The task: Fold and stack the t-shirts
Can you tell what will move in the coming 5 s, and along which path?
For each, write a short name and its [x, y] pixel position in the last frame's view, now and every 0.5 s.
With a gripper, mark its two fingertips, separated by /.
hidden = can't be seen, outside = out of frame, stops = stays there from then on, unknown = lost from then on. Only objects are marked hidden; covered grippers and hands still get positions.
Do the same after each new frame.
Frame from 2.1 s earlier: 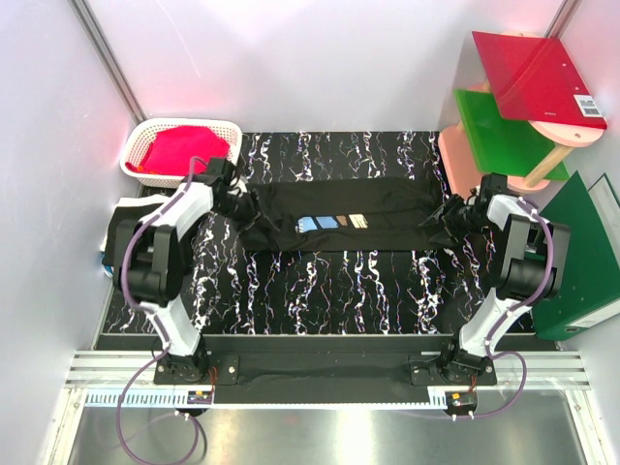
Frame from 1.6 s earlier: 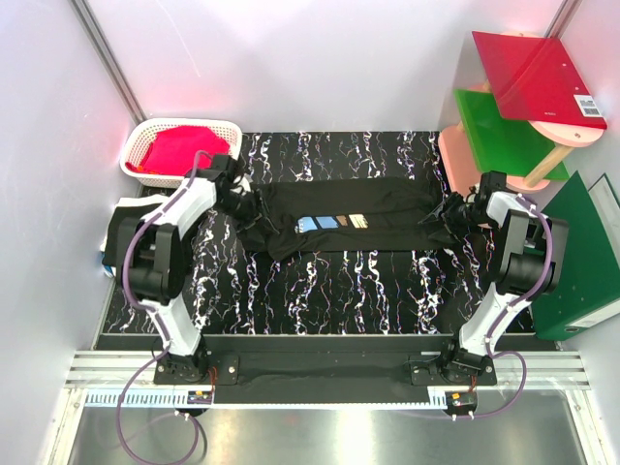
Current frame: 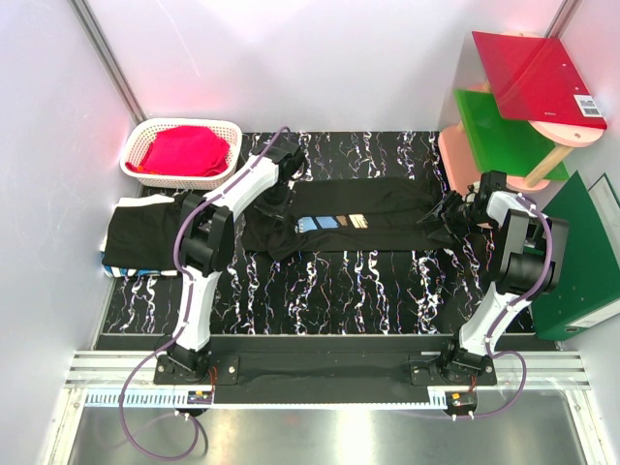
left gripper: [287, 218]/[264, 212] [290, 220]/[267, 213] [294, 222]/[273, 214] [296, 223]/[275, 214] [290, 213]/[270, 207] [276, 191]/[266, 191] [288, 179]/[254, 187] [285, 191]/[250, 197] [291, 219]/[253, 219] stops
right gripper: [418, 223]/[432, 238] [417, 224]/[431, 239] [416, 225]/[430, 240] [415, 226]/[430, 241] [415, 226]/[430, 241] [415, 226]/[430, 241] [420, 228]/[436, 243] [435, 229]/[452, 243] [444, 223]/[458, 238] [439, 225]/[449, 236] [437, 225]/[446, 235]

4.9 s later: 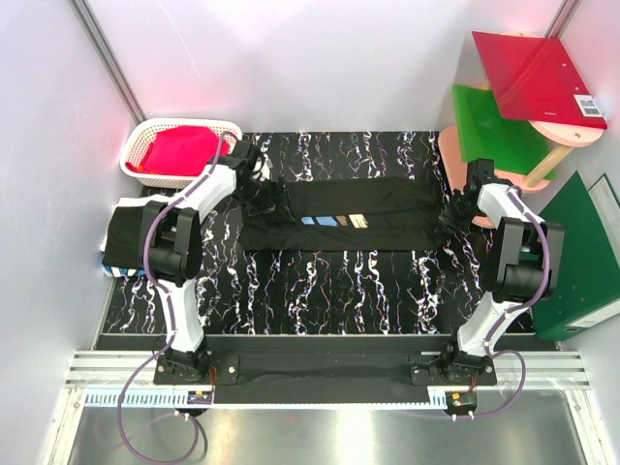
left gripper: [293, 220]/[253, 218] [293, 221]/[253, 219] [293, 221]/[252, 219] [293, 224]/[251, 221] [292, 225]/[250, 221] [292, 216]/[249, 215] [292, 210]/[249, 210] [291, 216]/[250, 216] [286, 222]/[252, 221] [278, 205]/[260, 204] [281, 190]/[261, 192]
right gripper: [437, 227]/[446, 235] [437, 222]/[447, 233] [435, 220]/[452, 234] [439, 210]/[465, 229] [433, 201]/[460, 217] [401, 196]/[434, 205] [373, 196]/[410, 199] [373, 214]/[406, 217] [373, 225]/[405, 227] stops

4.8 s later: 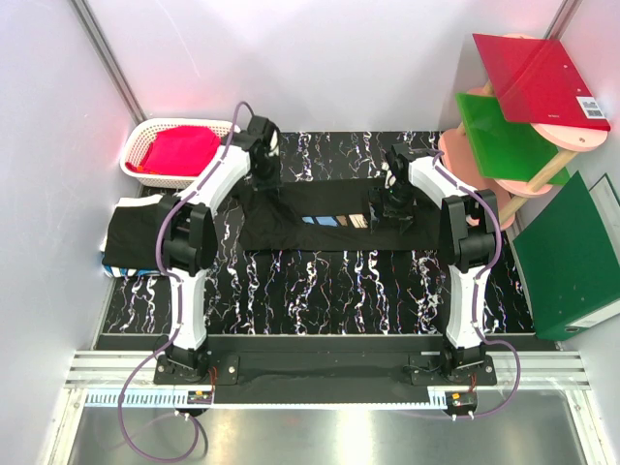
left gripper: [274, 193]/[263, 193] [293, 184]/[256, 190] [290, 189]/[247, 195] [291, 196]/[248, 201] [292, 202]/[249, 206] stops
right gripper: [373, 229]/[405, 231] [374, 228]/[408, 229] [389, 218]/[429, 217] [396, 225]/[420, 225] [401, 229]/[413, 230] [403, 219]/[418, 219] [402, 204]/[425, 204] [388, 214]/[428, 216] [390, 227]/[416, 227] [397, 230]/[406, 230] [395, 231]/[412, 231]

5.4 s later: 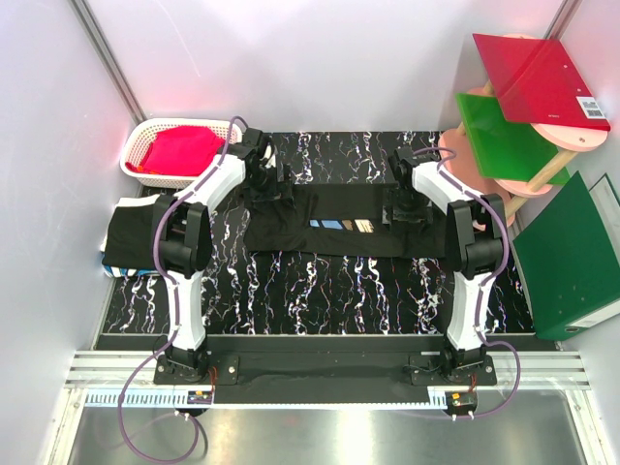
black t-shirt with printed graphic: [349, 220] [349, 220] [349, 220] [349, 223] [352, 232] [357, 239] [359, 238] [358, 237] [361, 234] [373, 225] [387, 218]
left gripper: [294, 206]/[251, 209] [289, 211]/[248, 213] [287, 219]/[268, 215] [294, 229]/[281, 225] [289, 210]/[279, 209] [299, 195]/[289, 196] [302, 206]/[292, 206] [288, 234]/[277, 234] [290, 244]/[278, 242] [305, 246]/[294, 245] [340, 259]/[329, 256]
right gripper: [387, 228]/[425, 228] [397, 211]/[416, 211] [394, 195]/[406, 195] [398, 206]/[408, 206] [399, 237]/[407, 237] [394, 241]/[403, 241] [380, 205]/[390, 204] [355, 170]/[365, 169] [347, 166]/[356, 167] [370, 166]/[379, 168] [404, 144]/[413, 148]

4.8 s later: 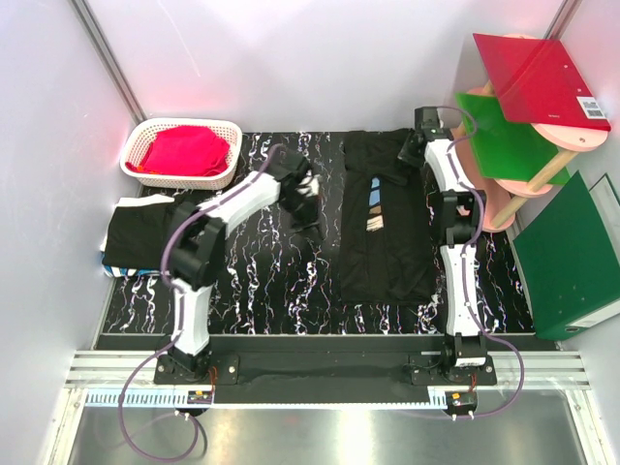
black t-shirt with printed graphic: [387, 218] [387, 218] [375, 218] stops
left gripper: [323, 239]/[311, 239] [358, 279]/[346, 272] [357, 267]/[330, 265] [321, 258]/[280, 260] [297, 258]/[255, 262] [290, 260]/[248, 264] [290, 261]/[249, 265] [291, 261]/[250, 265] [292, 259]/[251, 264] stops
right gripper: [399, 161]/[408, 164] [409, 128]/[417, 132] [389, 183]/[414, 198] [356, 257]/[382, 272] [336, 285]/[358, 296] [333, 288]/[350, 288] [348, 290]/[364, 290] [363, 291]/[380, 292] [363, 275]/[387, 279] [358, 246]/[392, 253] [353, 217]/[398, 227]

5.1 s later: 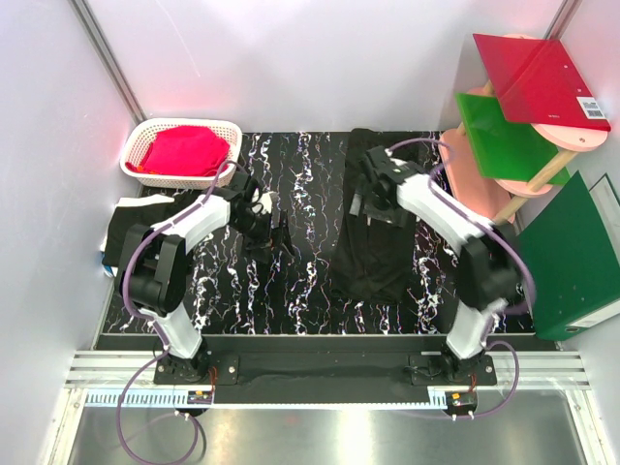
left gripper: [294, 256]/[255, 262] [294, 255]/[255, 260] [297, 246]/[260, 251] [297, 245]/[260, 250] [296, 246]/[260, 251] [298, 244]/[262, 250] [312, 254]/[280, 264] [333, 274]/[311, 286] [342, 287]/[331, 294] [332, 296]/[324, 298] [332, 282]/[325, 283]
right gripper: [353, 214]/[398, 225] [355, 179]/[391, 188] [357, 184]/[381, 190] [363, 185]/[381, 191] [372, 181]/[389, 185] [376, 183]/[405, 189] [386, 221]/[419, 240] [397, 270]/[420, 301] [391, 290]/[406, 308] [392, 298]/[405, 308] [400, 282]/[409, 292]

